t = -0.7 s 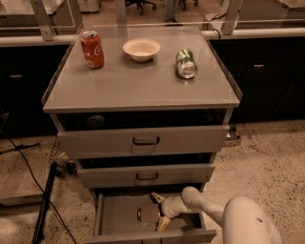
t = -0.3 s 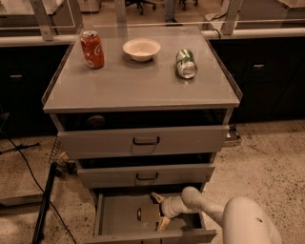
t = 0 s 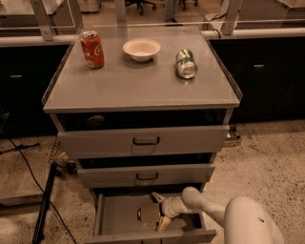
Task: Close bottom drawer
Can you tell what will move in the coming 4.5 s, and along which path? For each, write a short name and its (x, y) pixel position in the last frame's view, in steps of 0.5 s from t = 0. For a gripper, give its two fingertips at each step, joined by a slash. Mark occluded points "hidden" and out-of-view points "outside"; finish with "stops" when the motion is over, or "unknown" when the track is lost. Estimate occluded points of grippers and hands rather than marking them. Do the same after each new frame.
robot gripper: (153, 193)/(160, 231) (159, 190)/(163, 230) (168, 194)/(170, 223) (178, 200)/(179, 214) (192, 199)/(193, 205) (203, 195)/(203, 198) (203, 193)/(203, 196) (213, 187)/(212, 191) (231, 182)/(231, 185) (244, 179)/(244, 183)

